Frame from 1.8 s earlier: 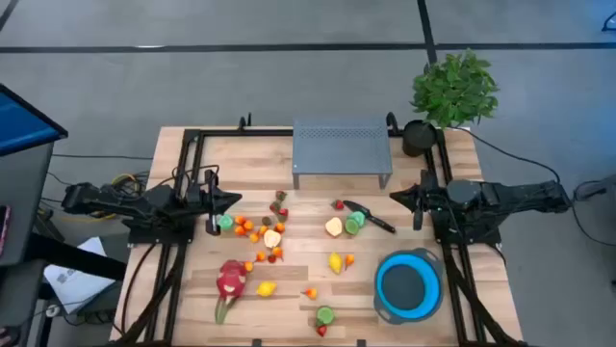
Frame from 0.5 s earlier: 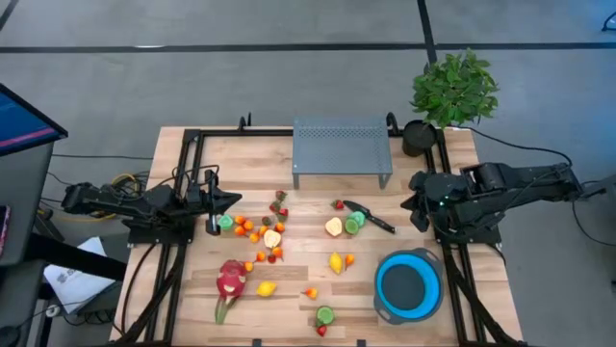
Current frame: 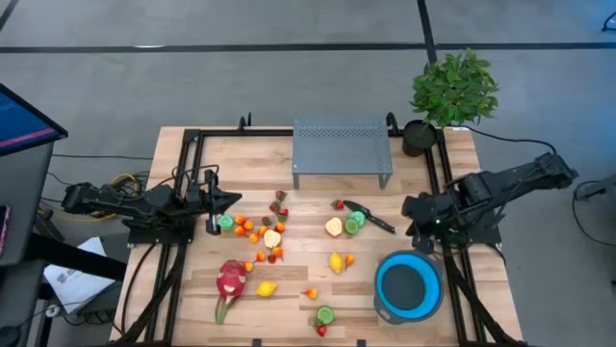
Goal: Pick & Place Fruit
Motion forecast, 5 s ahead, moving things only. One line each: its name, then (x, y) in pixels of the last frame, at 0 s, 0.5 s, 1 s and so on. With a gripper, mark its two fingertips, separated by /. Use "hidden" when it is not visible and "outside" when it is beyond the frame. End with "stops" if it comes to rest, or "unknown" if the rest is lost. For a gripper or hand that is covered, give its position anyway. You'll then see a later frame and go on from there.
blue and gray colander: (408, 286) (408, 286) (408, 286) (408, 286) (408, 286) (408, 286) (408, 286) (406, 288) (403, 289) (400, 291) (391, 289)
robot's right gripper: (407, 234)/(407, 234) (407, 246)/(410, 235) (417, 261)/(424, 249) (416, 257)/(423, 244) (411, 255)/(416, 240) (402, 255)/(405, 240) (399, 262)/(401, 248) (401, 258)/(402, 256) (401, 259)/(401, 258) (402, 260)/(402, 260) (397, 259)/(397, 259)

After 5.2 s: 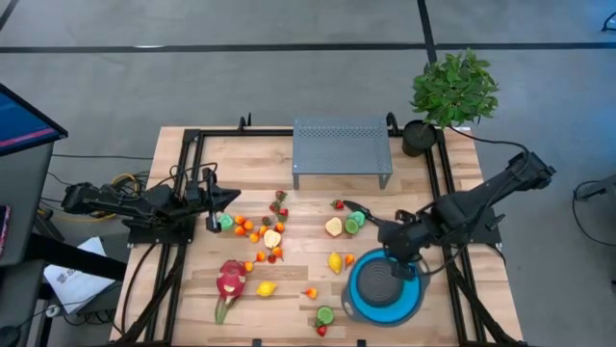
blue and gray colander: (385, 286) (367, 263) (355, 234) (351, 216) (348, 209) (348, 208) (346, 219) (335, 228) (330, 225) stops
robot's left gripper: (242, 193)/(242, 193) (257, 203)/(257, 204) (282, 213)/(282, 213) (291, 225)/(291, 226) (305, 239)/(305, 239) (317, 231)/(316, 235) (319, 230)/(314, 242) (310, 240)/(304, 252) (312, 235)/(307, 247) stops
robot's right gripper: (388, 255)/(388, 254) (376, 232)/(376, 232) (370, 208)/(370, 208) (367, 195)/(368, 195) (366, 189)/(366, 189) (366, 189)/(366, 189) (362, 199)/(362, 199) (347, 206)/(348, 206) (343, 204)/(343, 204) stops

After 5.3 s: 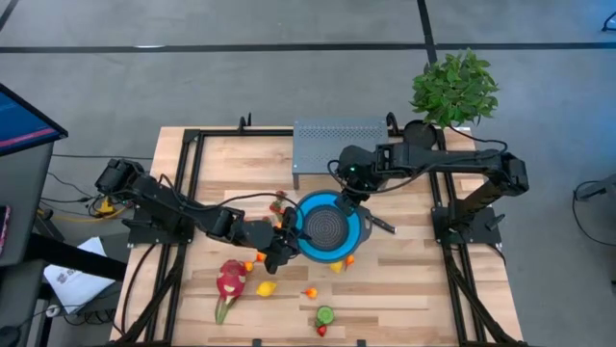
blue and gray colander: (328, 227) (327, 227) (328, 226) (328, 227) (326, 227) (326, 227) (325, 224) (325, 219) (321, 199) (316, 159) (320, 124)
robot's left gripper: (312, 238)/(307, 248) (311, 240)/(307, 247) (310, 246)/(309, 249) (310, 247)/(309, 249) (309, 249)/(308, 250) (308, 249)/(308, 250) (309, 243)/(309, 244) (310, 238)/(310, 239) (308, 222)/(308, 224) (311, 182)/(311, 183) (309, 142)/(309, 144)
robot's right gripper: (341, 206)/(341, 205) (340, 206)/(340, 206) (339, 206)/(340, 205) (339, 207)/(340, 206) (339, 204)/(342, 200) (334, 199)/(336, 194) (351, 206)/(351, 206) (367, 230)/(367, 230) (375, 239)/(375, 239) stops

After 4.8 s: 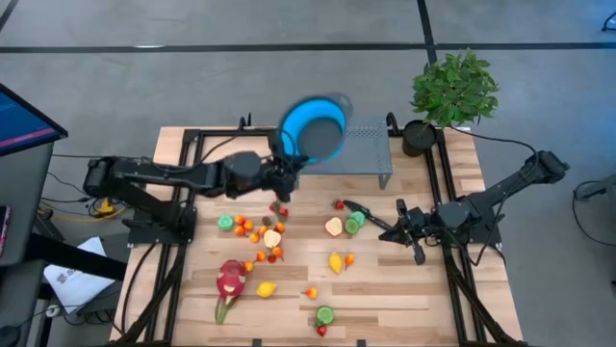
blue and gray colander: (315, 130) (328, 116) (322, 117) (319, 123) stops
robot's left gripper: (308, 154)/(308, 155) (323, 143)/(323, 144) (319, 137)/(319, 139) (316, 143)/(316, 144) (311, 145)/(310, 146) (314, 144)/(314, 147) (320, 145)/(318, 155) (326, 148)/(325, 162) (324, 154)/(326, 166) (322, 174)/(322, 181) (314, 198)/(314, 199)

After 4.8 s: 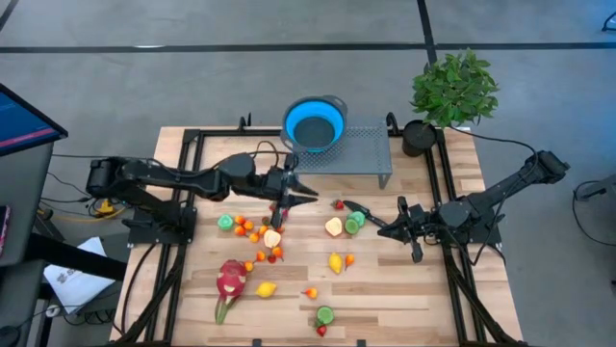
robot's left gripper: (319, 195)/(318, 198) (294, 197)/(294, 197) (271, 199)/(271, 200) stops
robot's right gripper: (378, 233)/(378, 233) (377, 232)/(377, 232) (377, 228)/(377, 228) (375, 220)/(375, 220) (376, 212)/(376, 212) (368, 215)/(368, 215) (356, 223)/(356, 223) (355, 237)/(355, 237) (356, 228)/(356, 228) (356, 226)/(356, 224) (355, 234)/(356, 217)

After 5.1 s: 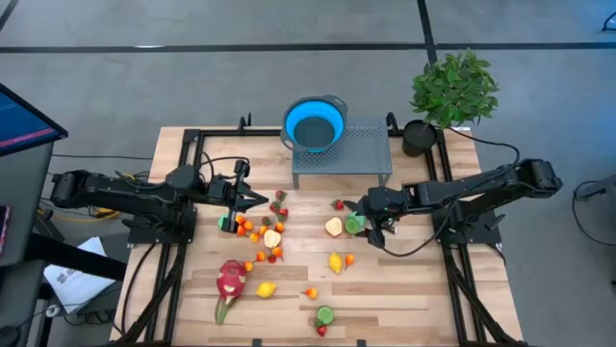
robot's right gripper: (355, 235)/(356, 216) (355, 236)/(357, 215) (351, 238)/(353, 219) (348, 241)/(350, 223) (346, 241)/(348, 223) (349, 241)/(350, 224) (351, 240)/(352, 225) (350, 239)/(353, 224) (356, 236)/(359, 220) (362, 236)/(365, 220) (364, 234)/(370, 218)

